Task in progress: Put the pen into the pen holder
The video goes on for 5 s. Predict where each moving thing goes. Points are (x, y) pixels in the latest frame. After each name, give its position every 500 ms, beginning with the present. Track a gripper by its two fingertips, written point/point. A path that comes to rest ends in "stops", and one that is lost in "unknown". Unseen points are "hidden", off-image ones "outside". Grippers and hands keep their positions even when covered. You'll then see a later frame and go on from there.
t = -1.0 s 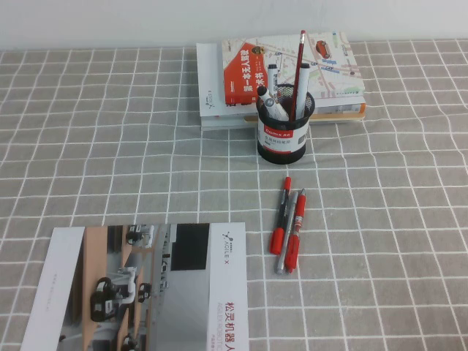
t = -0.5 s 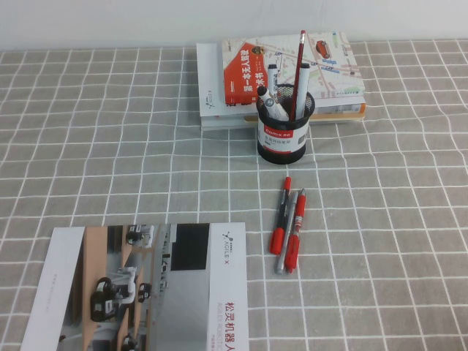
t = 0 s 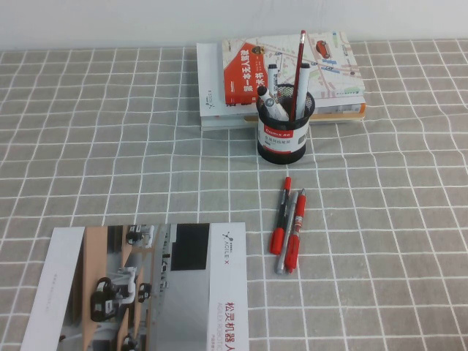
red pen: (296, 231) (296, 231) (296, 231) (296, 231) (296, 231) (296, 231) (296, 231) (296, 231) (299, 230) (308, 228) (315, 194)
robot's right gripper: outside outside outside outside outside (385, 216)/(385, 216) (300, 213)/(324, 214) (297, 222)/(317, 223) (297, 223)/(313, 224) (308, 228)/(322, 228) (296, 188)/(301, 187)

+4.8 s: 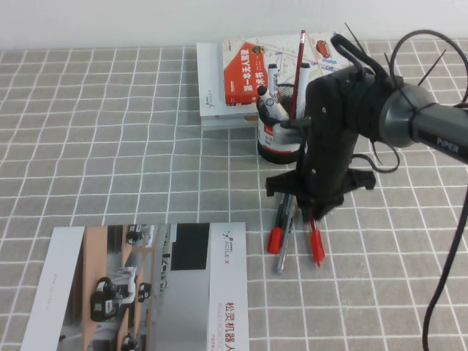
red pen: (313, 227) (319, 127) (320, 43) (299, 80) (296, 95) (296, 102) stops
robot's right gripper: (308, 216)/(313, 216) (310, 129)/(315, 128) (329, 23)/(333, 22) (293, 59)/(301, 56) (325, 1)/(327, 1) outside outside outside outside outside outside

